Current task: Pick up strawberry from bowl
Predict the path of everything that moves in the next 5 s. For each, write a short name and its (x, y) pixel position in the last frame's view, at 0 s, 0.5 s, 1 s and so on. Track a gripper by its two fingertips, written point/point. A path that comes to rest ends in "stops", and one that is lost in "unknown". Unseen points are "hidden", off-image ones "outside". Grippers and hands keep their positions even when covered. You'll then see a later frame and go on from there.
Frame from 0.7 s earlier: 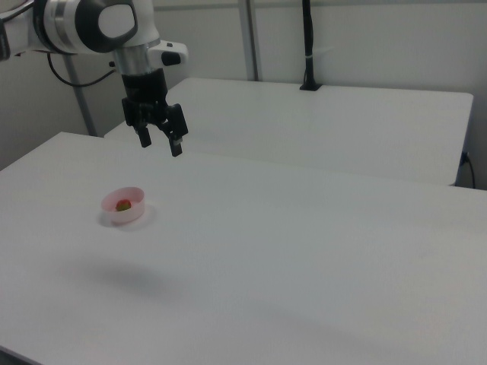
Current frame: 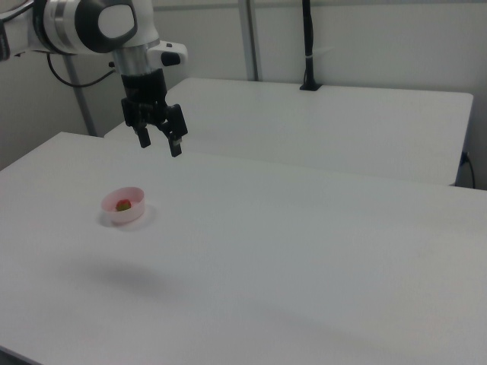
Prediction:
red strawberry: (123, 205) (123, 205) (123, 205) (123, 205) (123, 205) (123, 205) (123, 205) (141, 207) (164, 209) (185, 213) (195, 225)
gripper: (177, 155)/(149, 147) (161, 160)/(134, 154) (139, 176)/(114, 170) (131, 187)/(111, 181) (136, 196)/(118, 190) (133, 207)/(114, 203) (131, 214)/(119, 212) (123, 195)/(111, 193) (154, 194)/(140, 193) (197, 223)/(183, 221) (207, 227)/(187, 225)

